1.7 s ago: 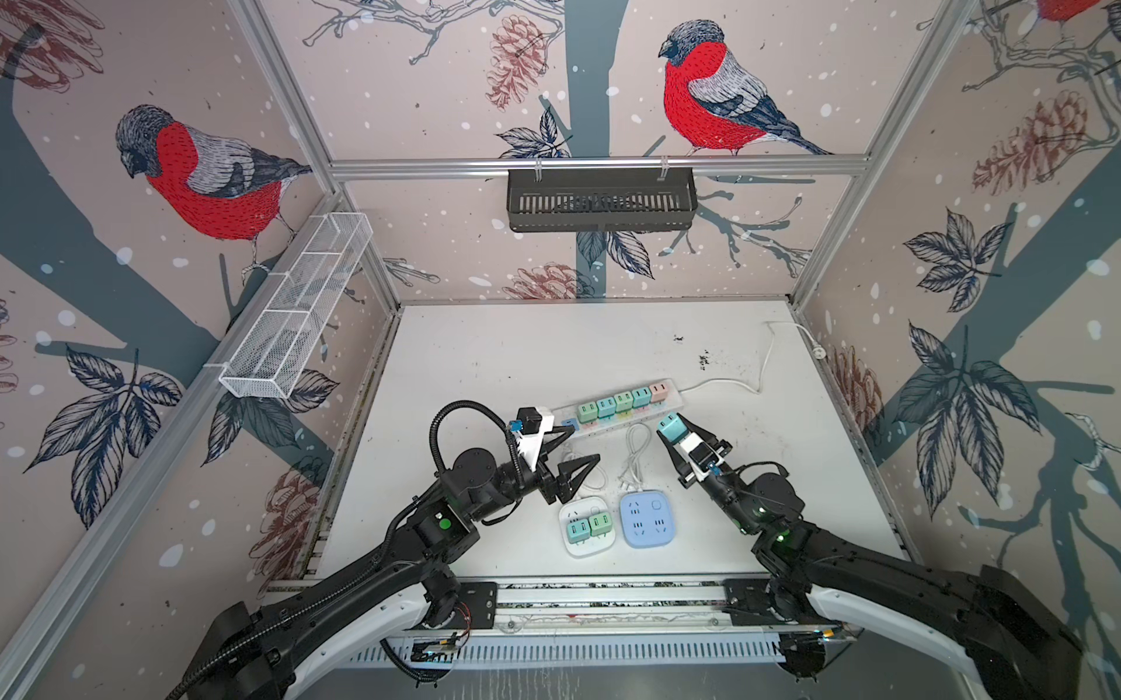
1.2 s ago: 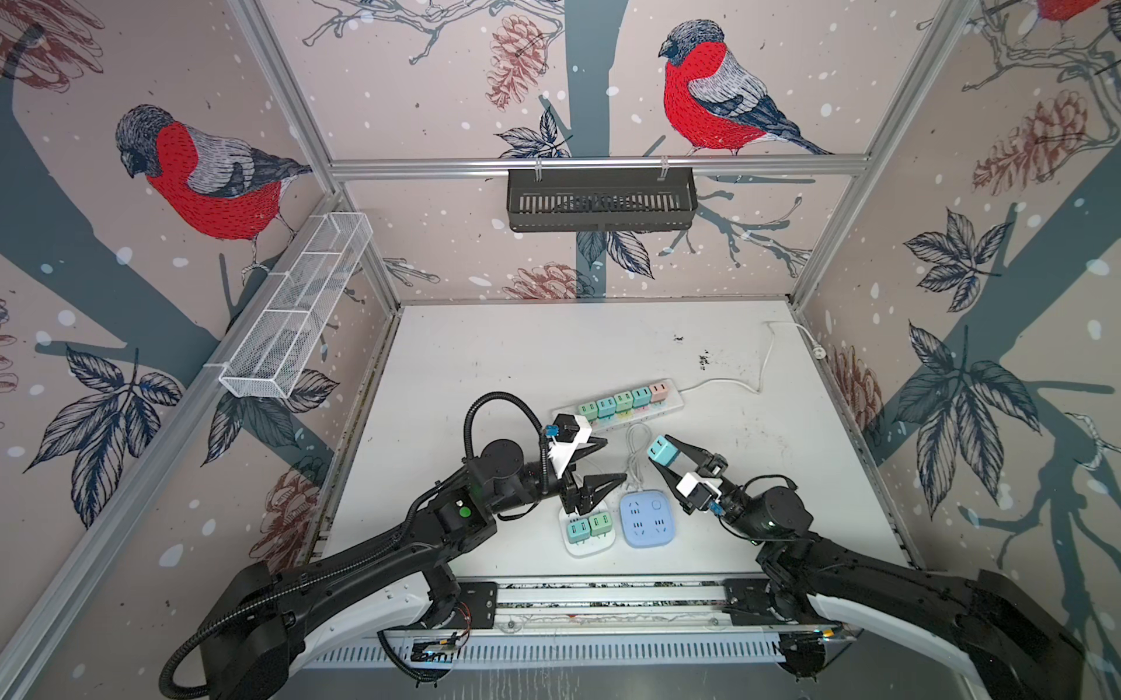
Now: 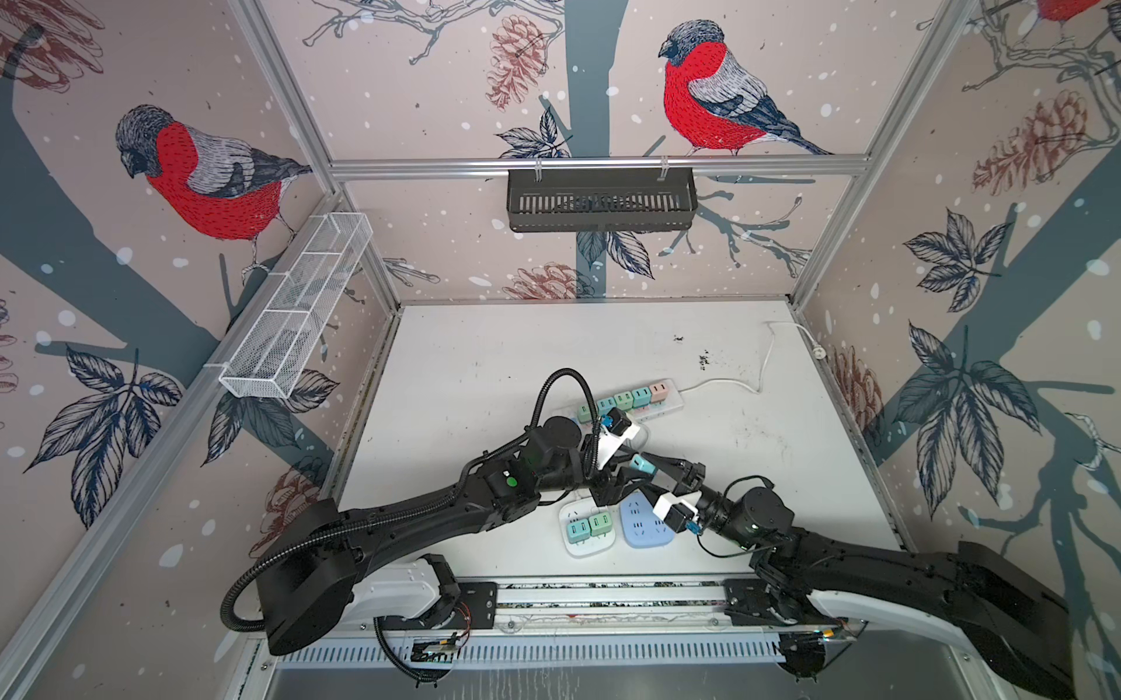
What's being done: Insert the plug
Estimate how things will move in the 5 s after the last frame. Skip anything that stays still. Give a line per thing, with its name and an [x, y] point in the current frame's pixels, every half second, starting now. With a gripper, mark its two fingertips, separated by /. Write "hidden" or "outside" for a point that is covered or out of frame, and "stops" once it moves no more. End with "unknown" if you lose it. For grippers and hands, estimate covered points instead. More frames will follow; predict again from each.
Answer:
teal plug adapter: [641, 464] [632, 460] [624, 457] [618, 455] hidden hidden hidden hidden hidden hidden hidden
robot's left gripper: [639, 456]/[652, 479] [646, 463]/[653, 474] [630, 456]/[638, 467] [642, 471]/[650, 486] [669, 499]/[674, 516] [663, 512]/[668, 527] [656, 516]/[661, 531] [659, 513]/[664, 528] stops
robot's right gripper: [631, 476]/[641, 455] [629, 476]/[639, 456] [630, 478]/[658, 433] [659, 422]/[701, 390] [726, 389]/[772, 390] [735, 394]/[781, 402] stops

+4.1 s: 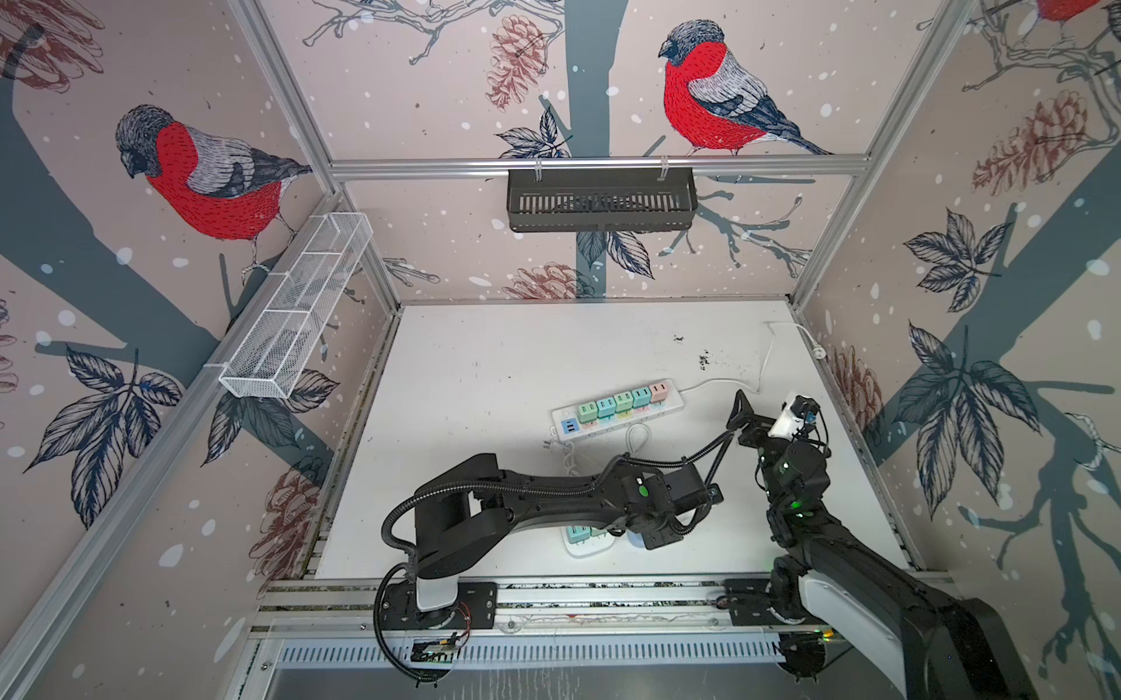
robot's left gripper: [662, 511]/[667, 526] [661, 507]/[667, 521] [664, 508]/[669, 522] [637, 469]/[659, 519] [525, 417]/[573, 438] [457, 421]/[507, 418] [421, 426]/[466, 415] [443, 397]/[486, 394] [422, 409]/[465, 400] [423, 398]/[467, 389] [423, 398]/[467, 389]
robot's right gripper: [740, 392]/[784, 402] [738, 389]/[782, 399] [737, 388]/[781, 399] [738, 389]/[782, 399] [747, 374]/[791, 388] [784, 353]/[827, 377] [758, 396]/[806, 411] [738, 395]/[785, 401] [738, 386]/[784, 391] stops

